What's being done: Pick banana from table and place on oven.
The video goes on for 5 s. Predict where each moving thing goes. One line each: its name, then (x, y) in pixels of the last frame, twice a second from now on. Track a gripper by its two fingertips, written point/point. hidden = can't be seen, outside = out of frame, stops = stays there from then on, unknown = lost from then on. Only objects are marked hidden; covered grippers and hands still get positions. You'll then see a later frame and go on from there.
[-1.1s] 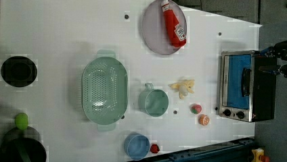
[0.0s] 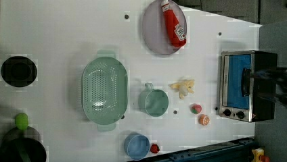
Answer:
peeled toy banana: (183, 88) (183, 88) (183, 88) (183, 88) (186, 86) (209, 86) (259, 90) (283, 88) (279, 93) (271, 96) (265, 88)
robot gripper: (250, 76)/(258, 95) (216, 75)/(225, 91) (186, 76)/(197, 90) (176, 81)/(187, 91) (182, 80)/(190, 87) (207, 79)/(215, 86) (254, 79)/(263, 90) outside outside (272, 91)/(282, 100) (272, 85)/(286, 99)

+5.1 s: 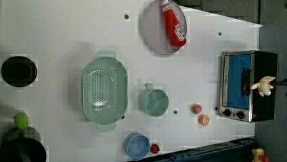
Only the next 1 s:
robot gripper: (273, 84)/(286, 99) (271, 76)/(282, 93) (264, 70)/(277, 87)

